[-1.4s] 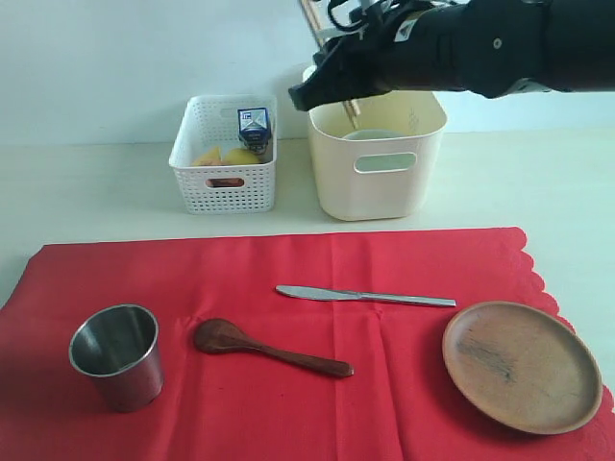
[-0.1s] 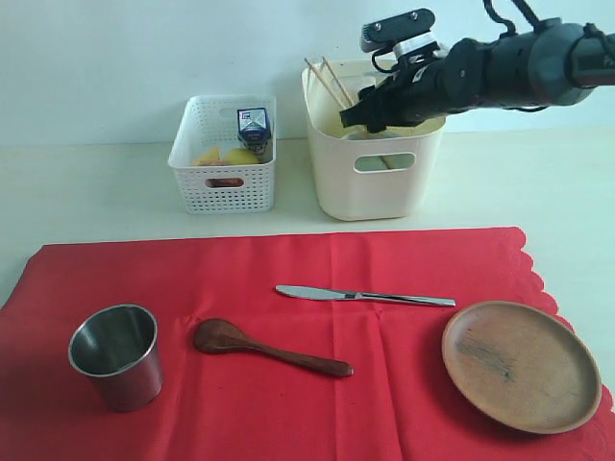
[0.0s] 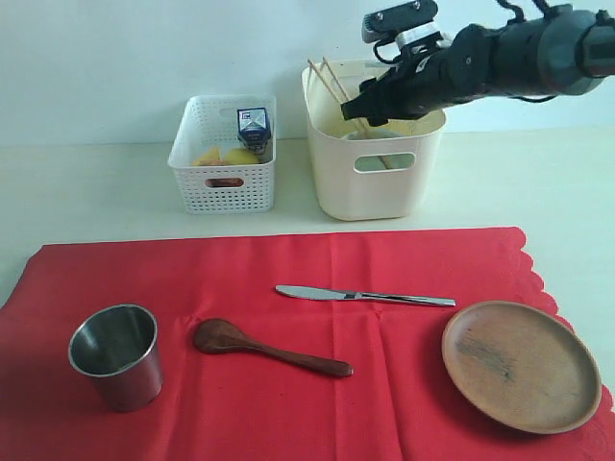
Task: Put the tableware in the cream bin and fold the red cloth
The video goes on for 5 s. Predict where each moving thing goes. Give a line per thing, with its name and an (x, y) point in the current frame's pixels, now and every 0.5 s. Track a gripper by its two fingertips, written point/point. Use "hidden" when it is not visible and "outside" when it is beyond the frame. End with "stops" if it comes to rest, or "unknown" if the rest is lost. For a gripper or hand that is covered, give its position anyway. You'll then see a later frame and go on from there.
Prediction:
steel cup: (117, 357) (117, 357) (117, 357) (117, 357) (117, 357) (120, 355) (126, 350) (130, 265) (227, 128) (323, 67) (364, 63)
robot's right gripper: (359, 107)/(398, 95) (374, 81)/(414, 71) (394, 103)/(438, 94) (219, 182)/(263, 160) (108, 357)/(160, 314) (126, 326)/(175, 293) (153, 333)/(161, 327) (129, 249)/(134, 246) (259, 66)/(265, 64) (383, 12)/(388, 11) (387, 42)/(391, 41)

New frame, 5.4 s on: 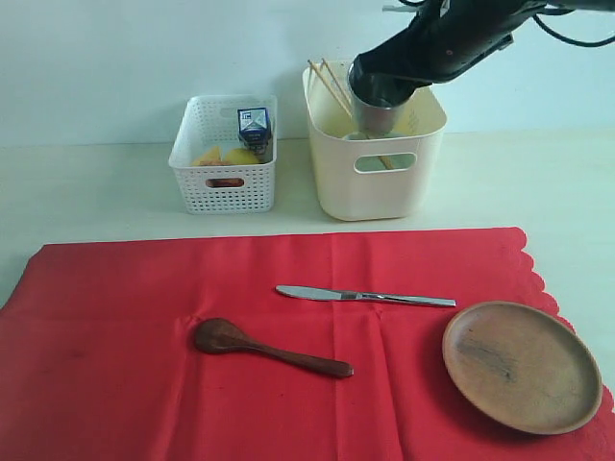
steel cup: (379, 96) (374, 125) (362, 131) (352, 136) stops
robot's right gripper: (398, 82)/(402, 81) (388, 116)/(392, 115) (368, 128)/(410, 118) (390, 90)/(444, 77) (384, 198)/(430, 179) (426, 309)/(432, 253) (416, 327)/(414, 280) (401, 333)/(401, 296) (403, 307)/(403, 306) (391, 293)/(392, 291) (390, 322)/(394, 288)

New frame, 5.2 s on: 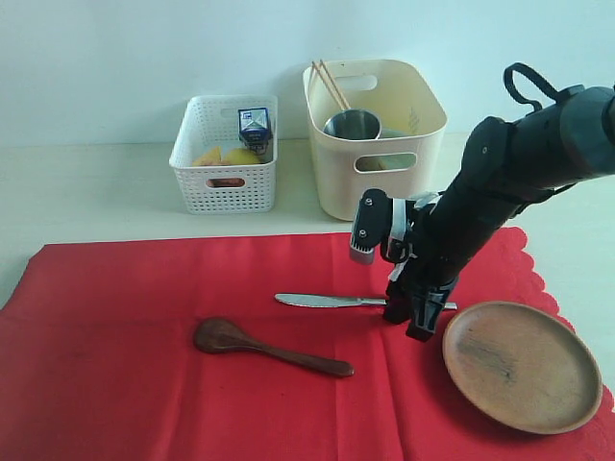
steel table knife: (365, 302) (349, 240) (314, 88) (371, 36) (397, 43) hidden hidden hidden hidden hidden hidden
robot's right gripper: (390, 323)/(393, 297) (384, 297)/(385, 293) (330, 129)/(333, 125) (370, 27)/(374, 25) (388, 92)/(392, 91) (376, 92)/(402, 88) (363, 47)/(389, 46) (360, 80)/(372, 83) (293, 188)/(304, 179) (279, 326)/(287, 301) (231, 358)/(245, 325)

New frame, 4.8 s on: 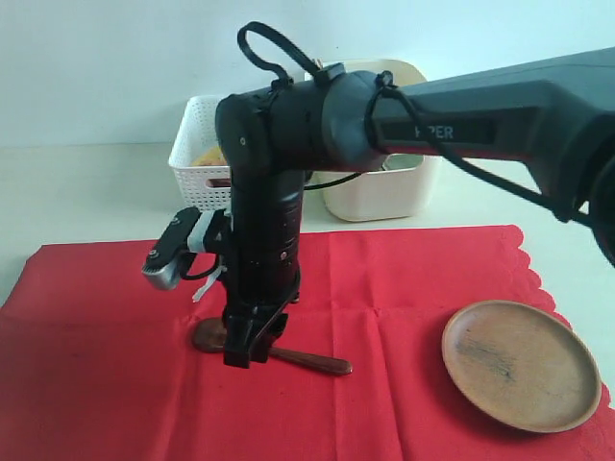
dark wooden spoon: (268, 348) (268, 348) (261, 326) (300, 206) (372, 21) hidden hidden (373, 128) stops
robot's right gripper: (254, 360)/(265, 327) (246, 365)/(259, 332) (252, 356)/(258, 343) (221, 213)/(229, 200) (377, 2)/outside (390, 81)/(402, 78) (364, 27)/(399, 20) (451, 32)/(496, 21) (494, 67)/(541, 51) (492, 124)/(538, 107) (516, 203)/(572, 185)

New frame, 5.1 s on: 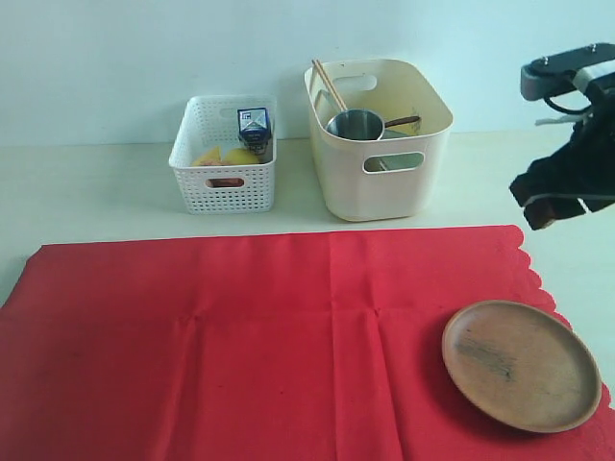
pair of wooden chopsticks: (350, 116) (350, 116) (350, 116) (350, 116) (350, 116) (350, 116) (350, 116) (350, 116) (350, 116) (348, 114) (341, 106)
steel cup: (355, 136) (355, 136) (355, 136) (355, 136) (355, 136) hidden hidden hidden (355, 136) (357, 135) (369, 130)
round brown wooden plate: (522, 367) (522, 367) (503, 374) (485, 380) (483, 382) (456, 329) (415, 238) (388, 143) (418, 35) (406, 83) (380, 125)
robot's right gripper: (529, 218)/(587, 201) (538, 309)/(587, 306) (530, 343)/(564, 342) (515, 339)/(537, 339) (510, 348)/(538, 349) (521, 373)/(531, 373) (485, 259)/(490, 259) (446, 120)/(451, 121) (472, 17)/(477, 17) (450, 70)/(456, 71) (450, 58)/(485, 62)

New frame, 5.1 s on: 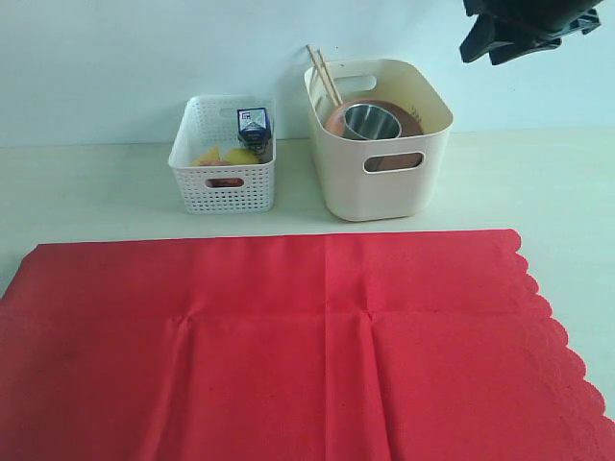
robot's right gripper: (463, 54)/(493, 57) (537, 56)/(538, 56) (589, 112)/(589, 112) outside outside outside outside stops

